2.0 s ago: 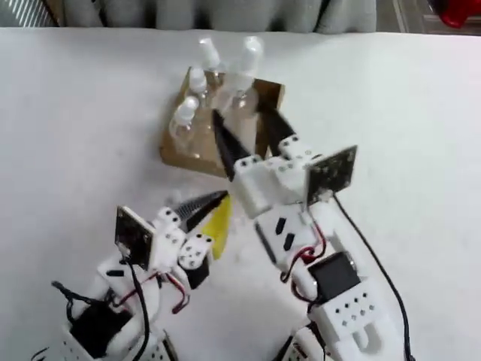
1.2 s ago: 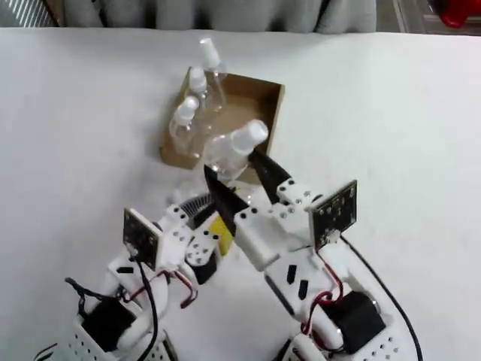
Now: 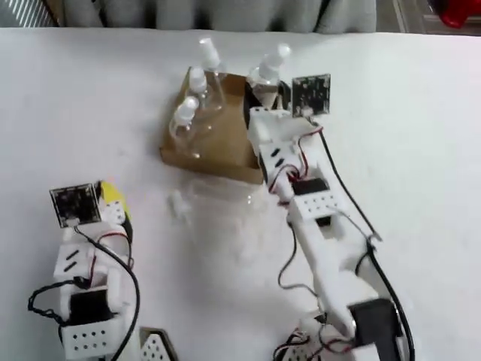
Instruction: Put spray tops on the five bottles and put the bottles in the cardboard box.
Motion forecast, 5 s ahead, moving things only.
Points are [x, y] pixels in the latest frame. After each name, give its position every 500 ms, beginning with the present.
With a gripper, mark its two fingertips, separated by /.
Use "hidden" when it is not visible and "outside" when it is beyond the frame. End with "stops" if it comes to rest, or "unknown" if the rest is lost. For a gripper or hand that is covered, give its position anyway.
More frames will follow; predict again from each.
right gripper: [247, 83]/[283, 81] [247, 74]/[282, 74] [247, 79]/[280, 80] [246, 78]/[279, 79] [246, 79]/[279, 80] [246, 81]/[279, 81] [247, 89]/[279, 83] [248, 96]/[279, 86] [247, 95]/[281, 86] [245, 88]/[290, 81] [251, 86]/[303, 77]

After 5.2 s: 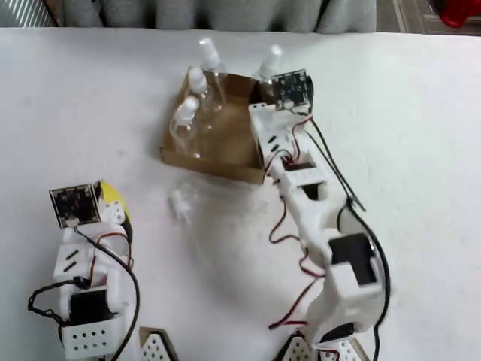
clear uncapped bottle: [222, 196] [222, 196] [222, 196] [222, 196] [222, 196] [222, 196] [222, 196] [222, 196] [222, 196] [226, 197] [235, 200]
right gripper: [256, 84]/[308, 77] [234, 123]/[281, 110] [213, 162]/[253, 143] [197, 194]/[232, 171] [203, 200]/[235, 175] [210, 206]/[238, 180] [210, 206]/[238, 180] [206, 201]/[235, 178] [202, 196]/[232, 176] [213, 204]/[241, 182] [230, 215]/[256, 191]

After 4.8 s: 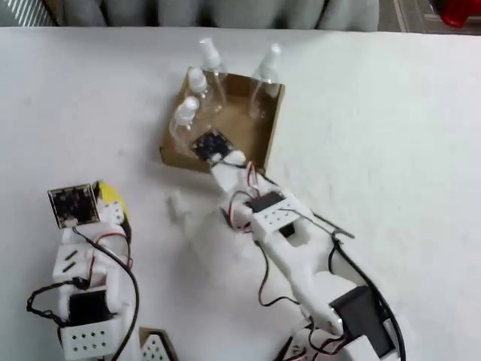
clear uncapped bottle: [228, 198] [244, 203] [260, 209] [269, 216] [272, 215] [278, 212] [287, 203] [290, 194] [290, 193] [290, 199] [290, 202]
right gripper: [222, 210]/[249, 186] [242, 223]/[267, 200] [261, 235]/[286, 213] [279, 251]/[303, 230] [286, 253]/[311, 234] [300, 241]/[326, 227] [310, 213]/[339, 206] [310, 189]/[340, 190] [310, 176]/[340, 181] [306, 177]/[336, 184] [299, 184]/[331, 193]

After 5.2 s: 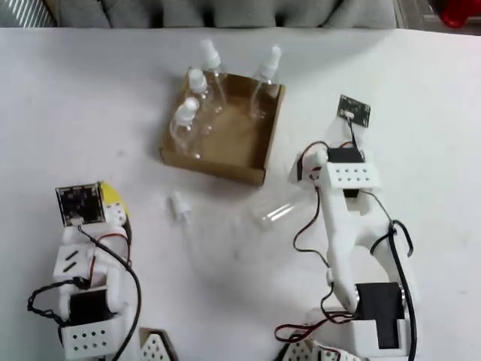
clear uncapped bottle: [289, 202] [289, 200] [290, 207] [303, 214] [308, 213] [306, 212] [304, 212] stops
right gripper: [296, 184]/[329, 195] [293, 186]/[326, 199] [292, 193]/[327, 198] [290, 203]/[328, 190] [292, 198]/[330, 183] [294, 195]/[331, 188] [290, 202]/[329, 199] [288, 202]/[327, 200] [286, 202]/[325, 200] stops

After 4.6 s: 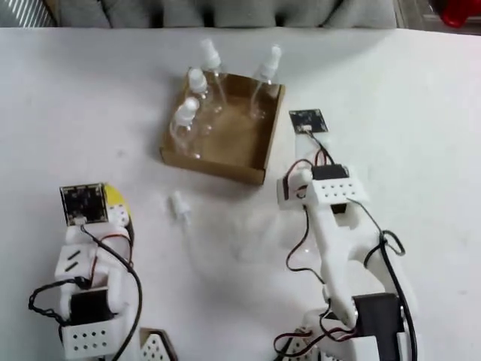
left gripper: [102, 183]/[107, 183] [102, 183]/[107, 183] [102, 183]/[107, 184] [102, 183]/[107, 184] [107, 183]/[112, 184] [133, 195]/[138, 195] [143, 197]/[151, 198] [160, 192]/[188, 190] [167, 203]/[190, 202] [174, 204]/[193, 202] [178, 205]/[195, 202]
right gripper: [283, 206]/[322, 202] [286, 205]/[323, 199] [286, 203]/[322, 198] [286, 201]/[321, 196] [288, 199]/[319, 195] stops

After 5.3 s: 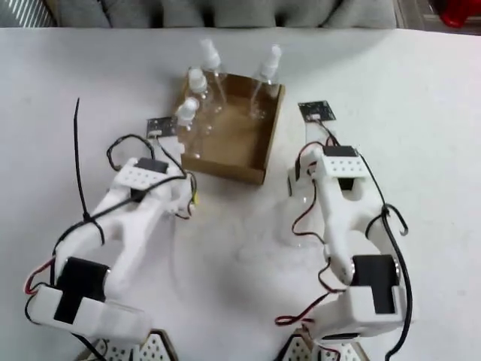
clear uncapped bottle: [300, 208] [313, 185] [312, 132] [311, 117] [310, 103] [308, 81] [305, 106] [315, 136] [325, 166] [331, 190] [333, 202]
white spray top with dip tube: [176, 225] [168, 223] [165, 220] [165, 220] [165, 219] [165, 219] [165, 217] stops
left gripper: [178, 205]/[195, 202] [172, 199]/[186, 198] [168, 196]/[183, 195] [169, 195]/[183, 194] stops
right gripper: [290, 196]/[320, 192] [297, 162]/[331, 159] [300, 98]/[338, 95] [299, 89]/[339, 86] [298, 80]/[340, 77] [296, 59]/[345, 57] [295, 86]/[341, 84] [304, 114]/[347, 113] [313, 142]/[352, 142] [321, 175]/[355, 169] [326, 197]/[356, 185]

